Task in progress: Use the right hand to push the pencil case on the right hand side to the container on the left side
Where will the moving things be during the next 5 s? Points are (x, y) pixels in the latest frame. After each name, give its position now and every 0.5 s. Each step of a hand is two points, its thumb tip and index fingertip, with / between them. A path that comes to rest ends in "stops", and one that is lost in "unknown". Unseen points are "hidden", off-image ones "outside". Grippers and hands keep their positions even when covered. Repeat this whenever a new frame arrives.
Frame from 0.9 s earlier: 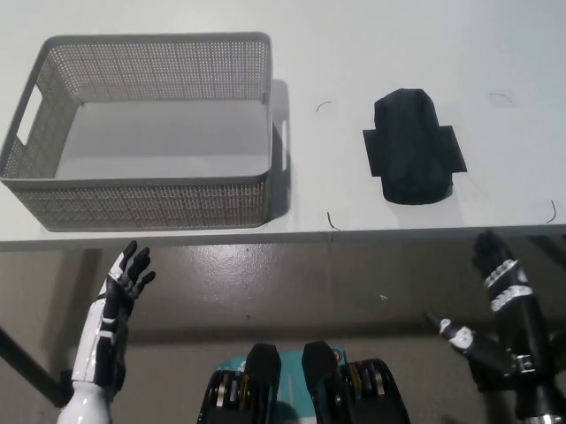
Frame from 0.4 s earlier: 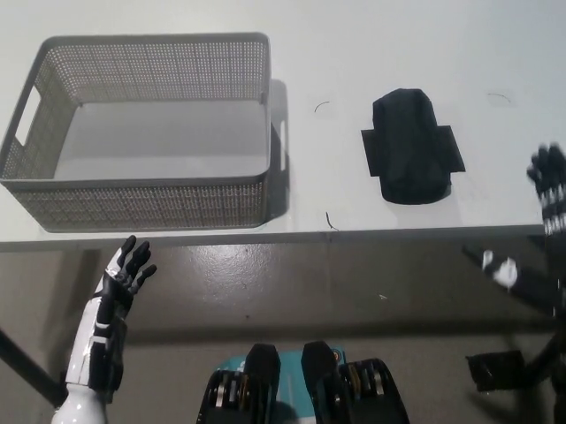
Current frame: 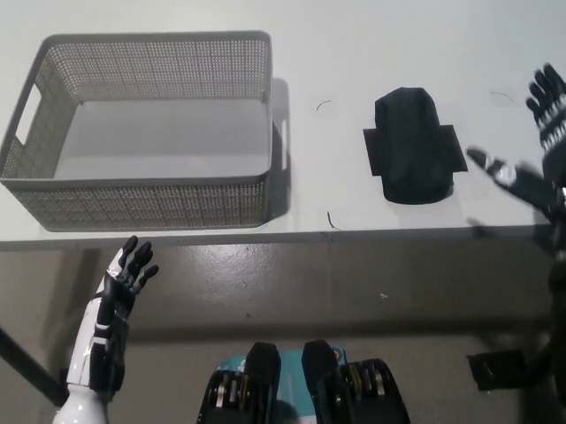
black pencil case: (412, 147) (412, 147) (408, 147) (385, 150) (334, 158) (301, 161) (298, 158) (308, 160) (308, 160) (308, 160) (302, 163)
left robot hand: (116, 276)/(135, 236) (119, 280)/(139, 238) (120, 284)/(143, 239) (120, 280)/(142, 235) (119, 277)/(141, 231) (119, 275)/(141, 229) (119, 274)/(141, 228) (119, 273)/(141, 226) (119, 265)/(141, 219) (118, 261)/(141, 214) (101, 228)/(124, 181)
right robot hand: (468, 151)/(547, 64) (430, 87)/(488, 29) (402, 116)/(452, 68) (369, 133)/(417, 88) (313, 144)/(359, 103) (274, 143)/(319, 103) (269, 142)/(311, 94) (283, 153)/(321, 75) (293, 123)/(339, 31) (355, 189)/(418, 96) (414, 309)/(478, 221)

